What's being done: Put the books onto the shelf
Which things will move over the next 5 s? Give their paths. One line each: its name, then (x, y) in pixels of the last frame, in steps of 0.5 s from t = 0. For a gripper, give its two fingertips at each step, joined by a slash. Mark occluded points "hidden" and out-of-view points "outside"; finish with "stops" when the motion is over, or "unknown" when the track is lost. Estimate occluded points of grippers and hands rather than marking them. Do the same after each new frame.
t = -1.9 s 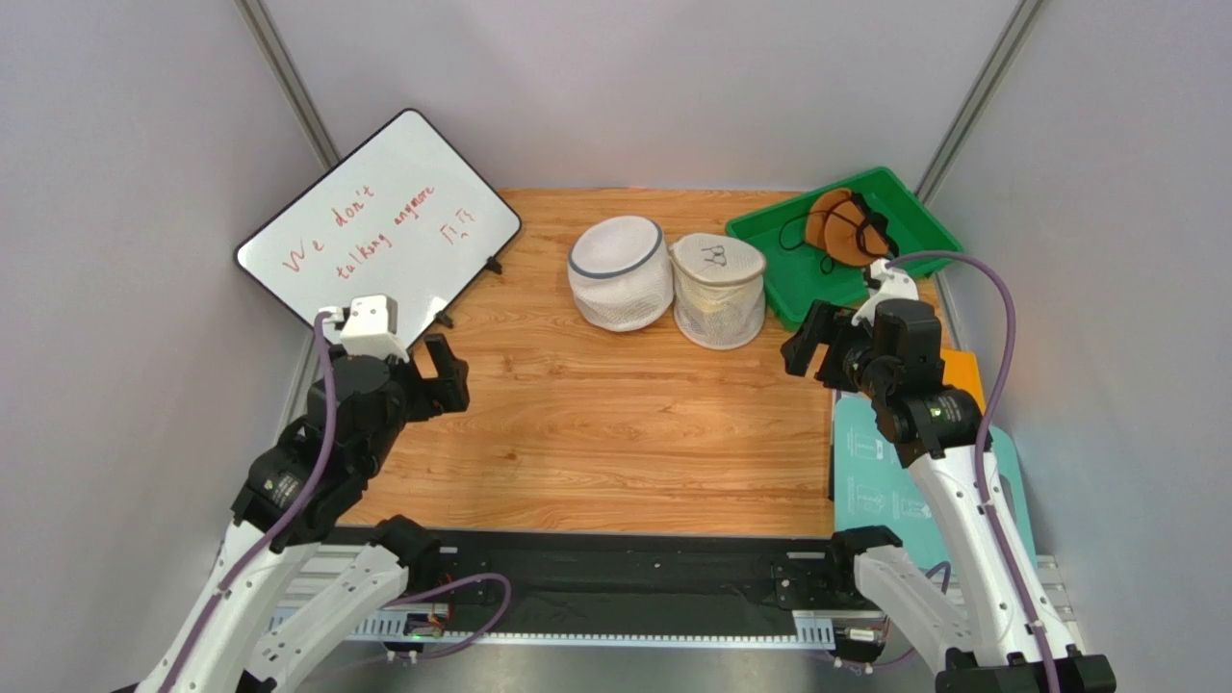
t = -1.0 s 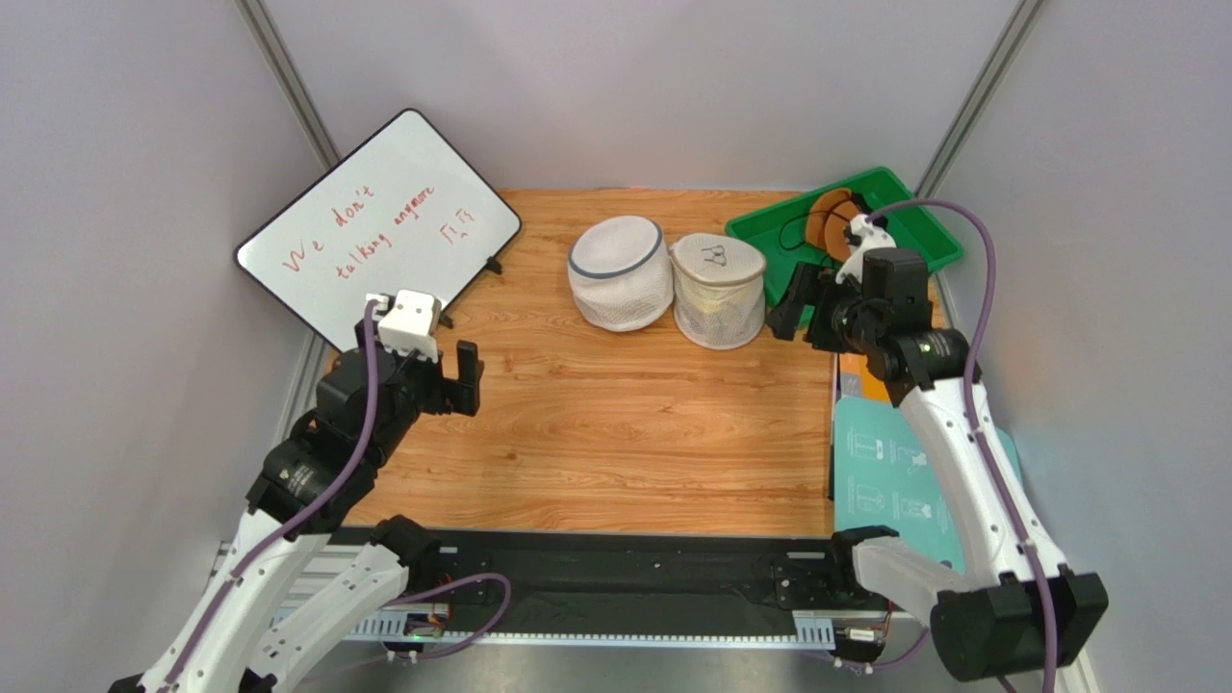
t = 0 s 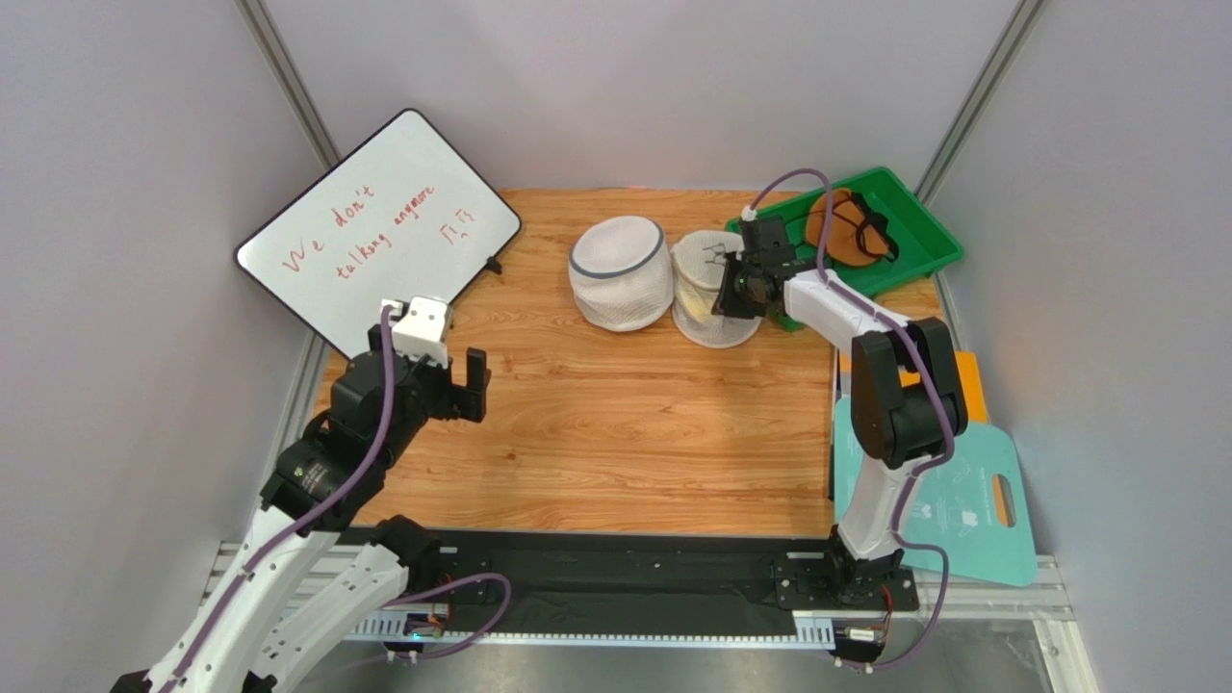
cream mesh laundry bag: (716, 291) (728, 348) (632, 434) (609, 455) (611, 453) (600, 435) (586, 416) (590, 417) (597, 420) stops
robot's left gripper: (431, 355)/(489, 370) (448, 361)/(503, 375) (537, 416)/(579, 422) (530, 427)/(572, 427) (563, 443)/(574, 441) (553, 410)/(553, 410) (555, 406)/(555, 406) (558, 410)/(558, 410) stops
robot's right gripper: (720, 309)/(722, 310) (725, 362)/(725, 362) (642, 475)/(642, 475) (637, 486)/(638, 486) (642, 488)/(643, 487) (638, 477)/(680, 463) (605, 434)/(643, 424) (579, 443)/(605, 436) (572, 459)/(592, 452) (563, 460)/(582, 454) (562, 464)/(580, 459)

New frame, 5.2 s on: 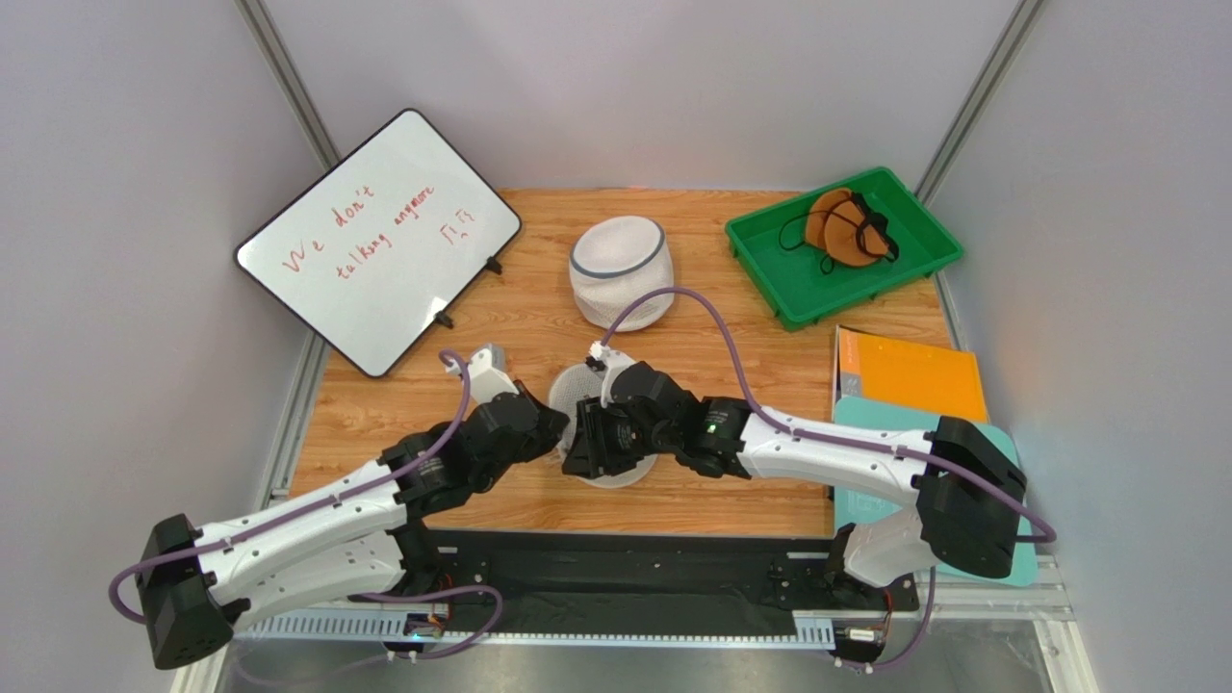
robot's left gripper: (565, 416)/(565, 416) (567, 417)/(567, 417) (564, 420)/(564, 420) (561, 419)/(561, 419) (558, 420)/(558, 420) (556, 418)/(556, 418) (541, 427)/(579, 412) (562, 448)/(594, 437) (568, 443)/(571, 441) (567, 437)/(567, 437) (571, 427)/(571, 427)
robot's right gripper: (564, 467)/(578, 463) (557, 460)/(566, 457) (559, 462)/(564, 460) (567, 460)/(567, 460) (574, 465)/(574, 465) (577, 464)/(577, 464) (588, 468)/(588, 468) (587, 468)/(587, 468) (585, 467)/(586, 467) (597, 473)/(597, 473) (604, 469)/(605, 469)

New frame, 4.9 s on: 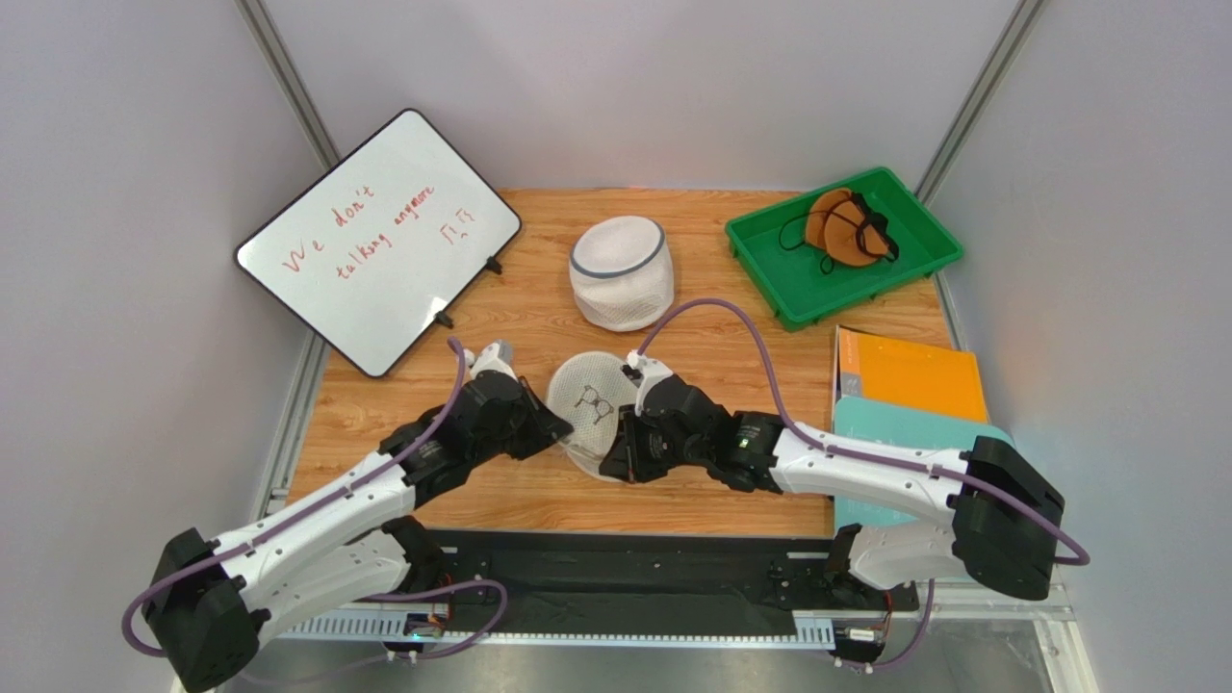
cream mesh laundry bag: (599, 416) (603, 419) (607, 427) (610, 437) (601, 433) (603, 431) (606, 435) (610, 443) (608, 448) (607, 445) (601, 438)
robot's left gripper: (568, 426)/(568, 426) (541, 433)/(580, 421) (545, 453)/(577, 443) (564, 439)/(564, 439) (559, 431)/(559, 431) (562, 425)/(562, 425) (550, 425)/(586, 418) (560, 450)/(582, 446) (571, 448)/(571, 448) (572, 440)/(572, 440) (566, 433)/(566, 433)
robot's right gripper: (603, 469)/(604, 469) (600, 473)/(600, 473) (578, 472)/(578, 472) (579, 475)/(579, 475) (592, 480)/(592, 480) (600, 480)/(600, 480) (597, 484)/(598, 484) (576, 485)/(577, 485) (577, 485)/(577, 485) (587, 485)/(587, 485) (597, 483)/(597, 483)

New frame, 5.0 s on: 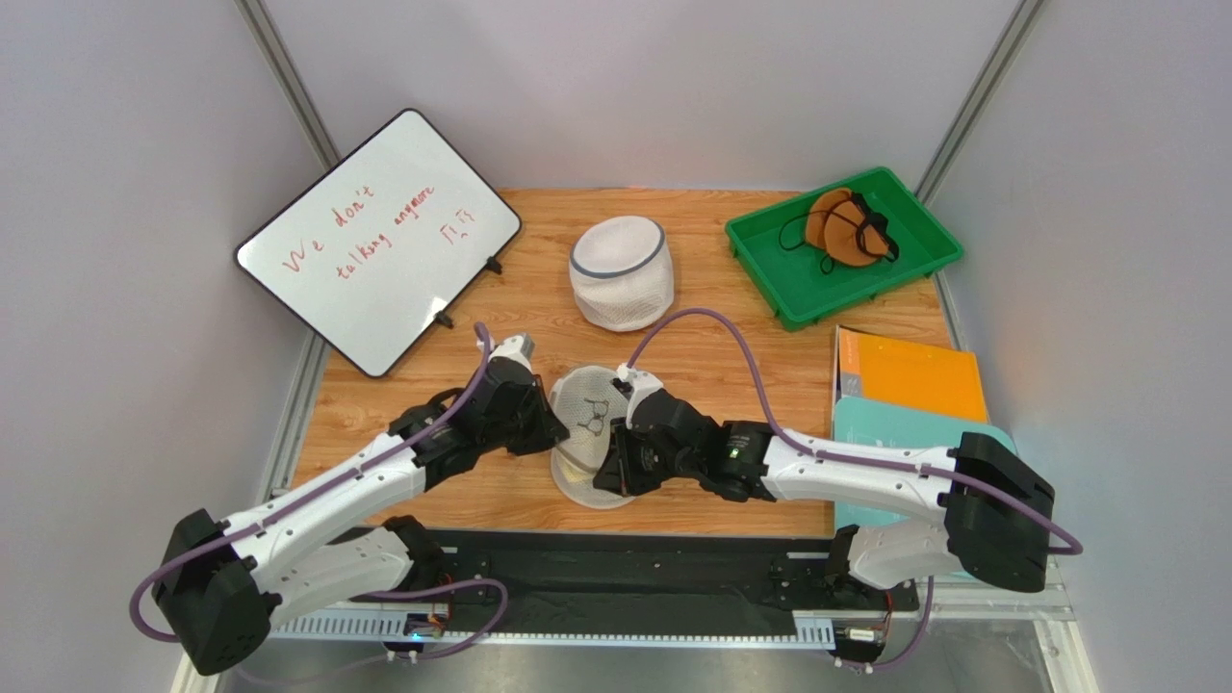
robot's left gripper: (565, 432)/(565, 432) (583, 415)/(585, 415) (552, 412)/(588, 408) (567, 442)/(579, 440) (578, 441)/(578, 441) (572, 430)/(572, 430) (580, 416)/(580, 416) (556, 405)/(592, 401) (555, 454)/(587, 448) (577, 445)/(577, 445) (579, 441)/(579, 441)

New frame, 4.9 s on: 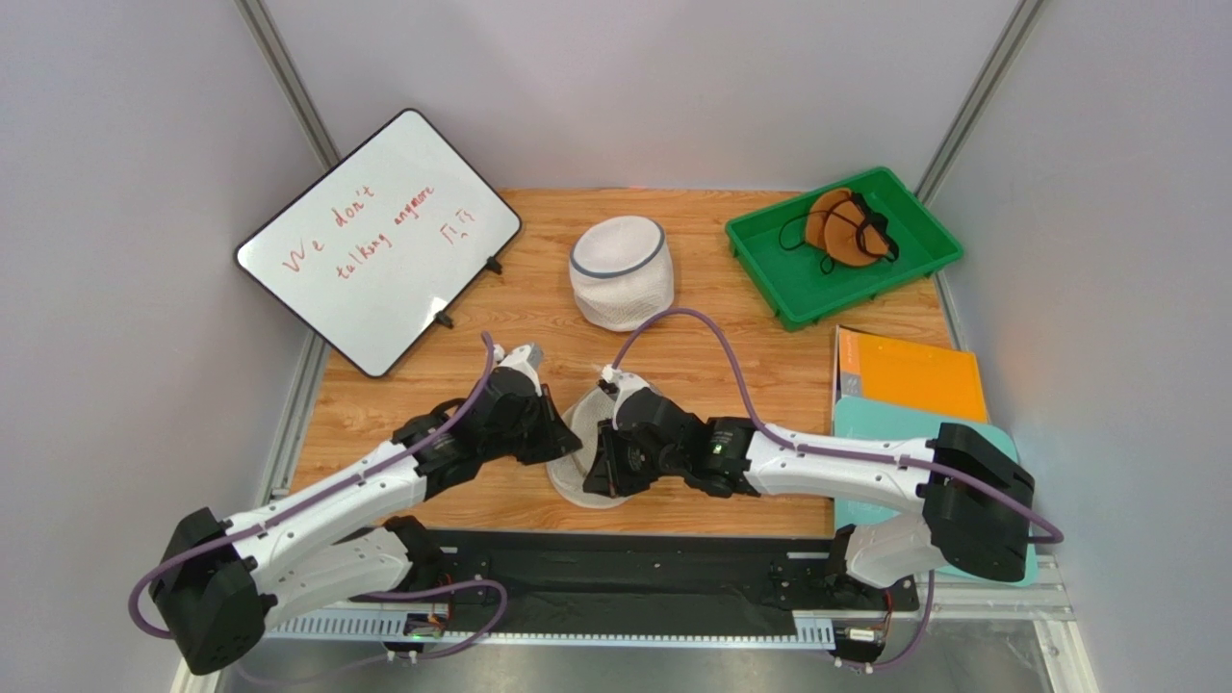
robot's left gripper: (578, 442)/(578, 442) (573, 430)/(573, 430) (586, 420)/(593, 419) (548, 427)/(580, 424) (566, 453)/(584, 450) (583, 448)/(583, 448) (582, 441)/(582, 441) (576, 430)/(576, 430) (593, 415)/(593, 415) (561, 410)/(595, 411) (560, 450)/(584, 449)

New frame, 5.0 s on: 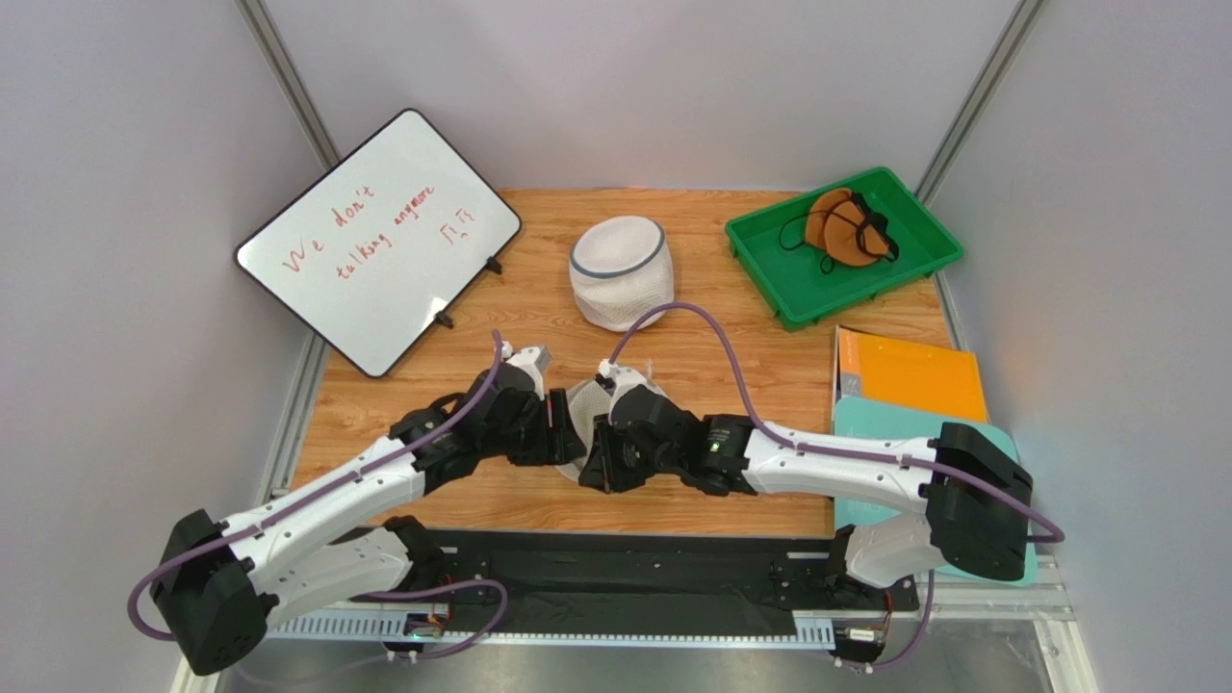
robot's left gripper: (558, 450)/(584, 450) (580, 444)/(580, 444) (580, 438)/(580, 438) (571, 429)/(571, 429) (594, 417)/(594, 417) (563, 415)/(597, 416) (570, 450)/(587, 449) (585, 445)/(585, 445) (587, 431)/(587, 431) (584, 424)/(584, 424) (589, 417)/(589, 417)

